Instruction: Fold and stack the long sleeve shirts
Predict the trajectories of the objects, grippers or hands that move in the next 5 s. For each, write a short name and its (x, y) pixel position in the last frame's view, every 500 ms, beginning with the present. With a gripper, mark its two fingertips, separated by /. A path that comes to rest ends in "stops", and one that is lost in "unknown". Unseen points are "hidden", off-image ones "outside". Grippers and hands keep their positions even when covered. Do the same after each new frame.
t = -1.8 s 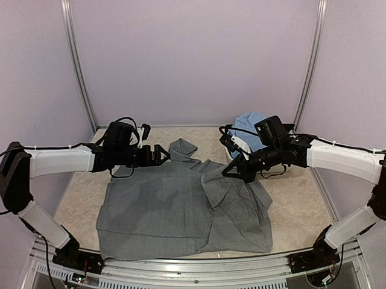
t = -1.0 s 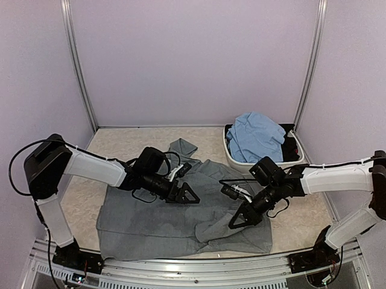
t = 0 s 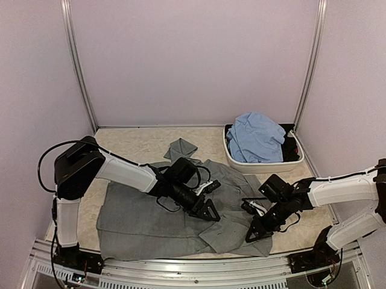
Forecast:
gray long sleeve shirt: (183, 210) (183, 210) (183, 209) (183, 209) (180, 202) (177, 196) (178, 196) (179, 196) (180, 195) stops
robot's left gripper: (212, 219)/(219, 220) (209, 228)/(215, 229) (212, 234)/(212, 234) (203, 195)/(203, 195) (182, 120)/(182, 120) (183, 98)/(183, 98) (188, 93)/(188, 93) (203, 112)/(203, 112) (209, 109)/(209, 109) (208, 112)/(208, 112) (182, 125)/(197, 127)
robot's right gripper: (247, 241)/(248, 240) (247, 241)/(248, 240) (247, 240)/(248, 240) (234, 210)/(247, 206) (239, 201)/(254, 197) (240, 207)/(255, 202) (237, 201)/(251, 195) (226, 171)/(241, 162) (220, 157)/(227, 143) (218, 147)/(217, 140) (225, 125)/(225, 125)

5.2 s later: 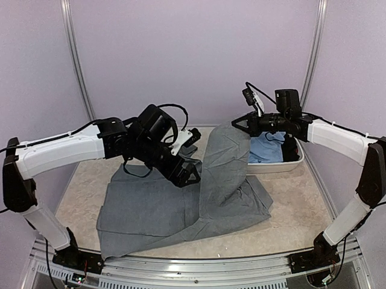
gray long sleeve shirt: (183, 196) (183, 197) (183, 197) (183, 197) (186, 193) (188, 190) (188, 188) stops
robot's left gripper: (180, 165)/(198, 179) (149, 232)/(163, 251) (133, 247)/(142, 260) (135, 248)/(136, 250) (139, 238)/(139, 238) (138, 226)/(138, 226) (144, 220)/(144, 220) (139, 215)/(142, 218) (125, 210)/(134, 220) (120, 205)/(130, 216) (115, 200)/(126, 209)
robot's right gripper: (232, 124)/(232, 124) (238, 135)/(238, 135) (238, 137)/(238, 136) (238, 137)/(238, 137) (244, 133)/(244, 132) (248, 123)/(249, 123) (251, 119)/(251, 119) (253, 118)/(253, 118) (254, 121)/(254, 121) (256, 123)/(256, 122) (258, 123)/(258, 123)

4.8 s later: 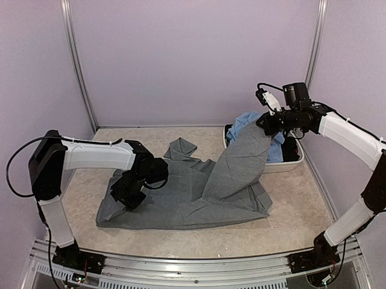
gray long sleeve shirt: (188, 187) (188, 187) (186, 187) (185, 187) (184, 189) (182, 193) stops
robot's left gripper: (118, 202)/(127, 210) (112, 197)/(125, 206) (155, 136)/(173, 135) (188, 154)/(203, 152) (208, 171)/(221, 174) (237, 212)/(248, 228) (237, 225)/(244, 241) (234, 233)/(240, 250) (206, 165)/(217, 169) (219, 148)/(232, 147) (215, 162)/(227, 161)
robot's right gripper: (258, 123)/(258, 123) (257, 123)/(257, 123) (244, 122)/(244, 122) (234, 113)/(234, 113) (229, 129)/(230, 127) (231, 136)/(232, 136) (232, 138)/(232, 137) (241, 166)/(243, 165) (247, 198)/(250, 197) (241, 208)/(242, 208) (238, 211)/(240, 211)

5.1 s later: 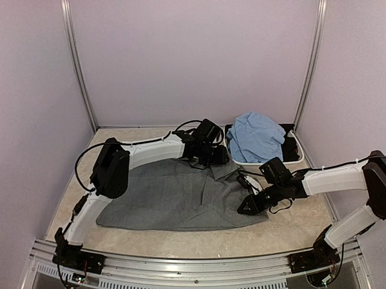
robot's left gripper: (217, 163)/(228, 162) (222, 165)/(237, 165) (230, 159)/(244, 165) (229, 170)/(239, 177) (231, 173)/(237, 177) (234, 174)/(234, 174) (232, 176)/(233, 177) (234, 175)/(234, 176) (233, 174)/(233, 174) (229, 150)/(230, 150) (213, 126)/(213, 126)
robot's right gripper: (238, 212)/(239, 211) (240, 213)/(242, 213) (247, 205)/(248, 205) (247, 207)/(248, 206) (247, 208)/(248, 208) (247, 210)/(248, 210) (247, 210)/(248, 210) (247, 211)/(248, 211) (248, 210)/(249, 210) (247, 196)/(252, 194) (244, 183)/(255, 179)

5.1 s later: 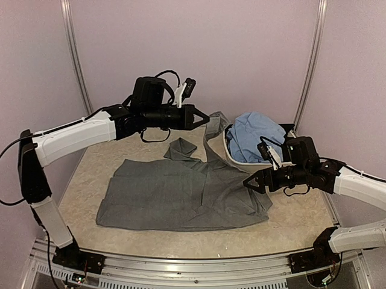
gray long sleeve shirt: (182, 191) (181, 193) (180, 194) (180, 194) (180, 195) (180, 195) (180, 195) (180, 195) (180, 196) (180, 197) (179, 199)
robot's left gripper: (208, 120)/(208, 120) (175, 126)/(176, 126) (156, 155)/(156, 155) (169, 137)/(169, 137) (153, 164)/(153, 164) (141, 183)/(142, 183) (138, 189)/(140, 189) (128, 194)/(139, 193) (139, 187)/(156, 186) (147, 207)/(162, 208) (147, 215)/(163, 218)
robot's right gripper: (244, 183)/(256, 179) (244, 180)/(256, 175) (239, 184)/(251, 180) (237, 192)/(248, 187) (235, 195)/(245, 190) (233, 197)/(244, 192) (232, 196)/(243, 192) (230, 195)/(241, 190) (227, 194)/(238, 189) (223, 208)/(234, 202) (236, 226)/(248, 220)

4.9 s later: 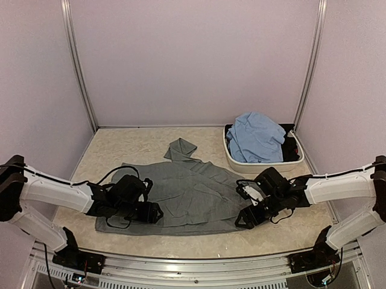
gray long sleeve shirt: (179, 198) (180, 202) (182, 205) (184, 207) (184, 208) (184, 209) (184, 209) (183, 210) stops
robot's left gripper: (147, 213)/(162, 215) (140, 216)/(157, 220) (138, 213)/(157, 219) (144, 193)/(162, 194) (143, 207)/(160, 208) (141, 212)/(159, 213) (138, 214)/(156, 215) (132, 216)/(152, 217) (124, 212)/(144, 211) (145, 179)/(165, 177) (149, 178)/(169, 178)
robot's right gripper: (236, 225)/(248, 218) (233, 231)/(247, 223) (238, 242)/(256, 232) (239, 186)/(258, 182) (218, 184)/(232, 181) (197, 180)/(209, 177) (202, 173)/(214, 170) (209, 171)/(222, 167) (194, 161)/(207, 156) (191, 144)/(205, 138) (196, 154)/(204, 150)

